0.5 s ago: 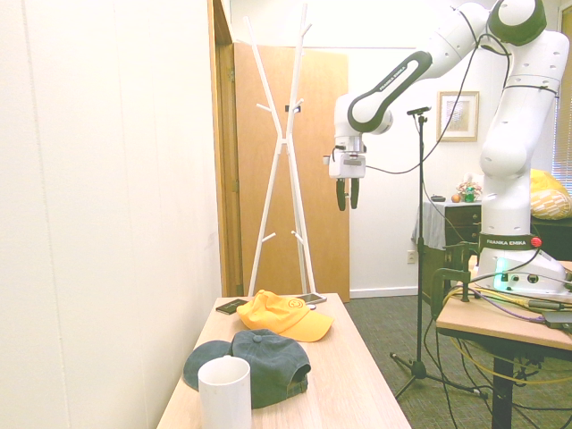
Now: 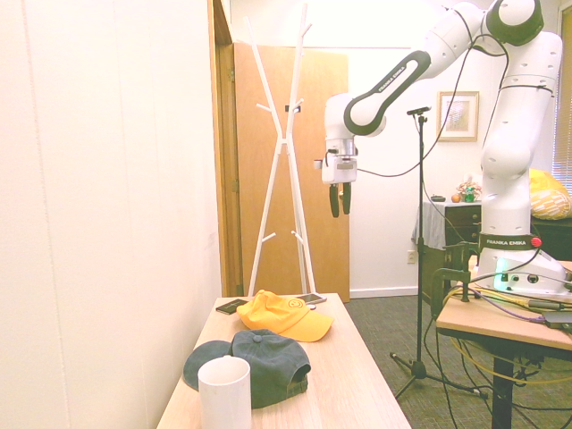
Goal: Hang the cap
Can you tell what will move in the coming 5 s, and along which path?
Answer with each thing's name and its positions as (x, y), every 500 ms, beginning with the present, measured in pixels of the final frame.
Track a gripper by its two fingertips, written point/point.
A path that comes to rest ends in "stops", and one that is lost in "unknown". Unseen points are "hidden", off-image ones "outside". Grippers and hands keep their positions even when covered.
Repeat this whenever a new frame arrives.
yellow baseball cap: (282, 316) (282, 316) (282, 316) (282, 316) (282, 317) (282, 317) (283, 316) (279, 301) (262, 236) (291, 164) (306, 117)
robot gripper: (335, 217)/(347, 214) (309, 241)/(321, 237) (283, 266)/(294, 259) (262, 286)/(273, 278) (261, 291)/(271, 285) (261, 296)/(269, 292) (263, 295)/(267, 293) (262, 275)/(265, 273) (262, 205)/(266, 203) (287, 137)/(290, 135) (302, 94)/(305, 92)

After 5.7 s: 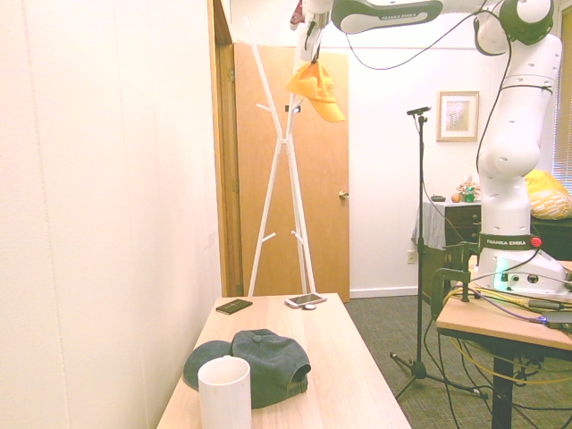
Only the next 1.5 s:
yellow baseball cap: (316, 89) (310, 115) (304, 130) (302, 131)
robot gripper: (313, 63)/(316, 63) (311, 90)/(314, 88) (312, 111)/(315, 109) (311, 113)/(315, 111)

